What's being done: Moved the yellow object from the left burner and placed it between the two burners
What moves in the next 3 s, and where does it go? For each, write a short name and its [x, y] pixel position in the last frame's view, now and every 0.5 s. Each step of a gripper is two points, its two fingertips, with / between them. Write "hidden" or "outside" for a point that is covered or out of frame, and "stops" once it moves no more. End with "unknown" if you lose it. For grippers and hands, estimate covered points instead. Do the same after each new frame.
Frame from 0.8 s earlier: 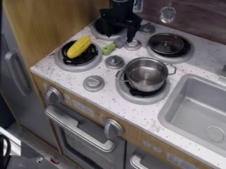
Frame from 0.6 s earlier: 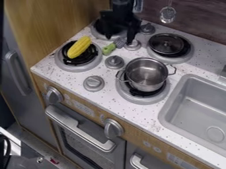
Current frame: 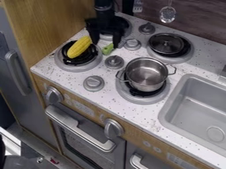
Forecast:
yellow toy corn cob: [79, 47] [79, 47] [77, 46] [76, 47] [96, 52] [115, 57] [115, 61]
black robot gripper: [95, 44]/[115, 48] [82, 31]/[103, 36] [75, 40]/[91, 44] [73, 46]/[87, 50] [91, 51]/[106, 55] [110, 57]/[124, 61] [110, 61]/[124, 65]

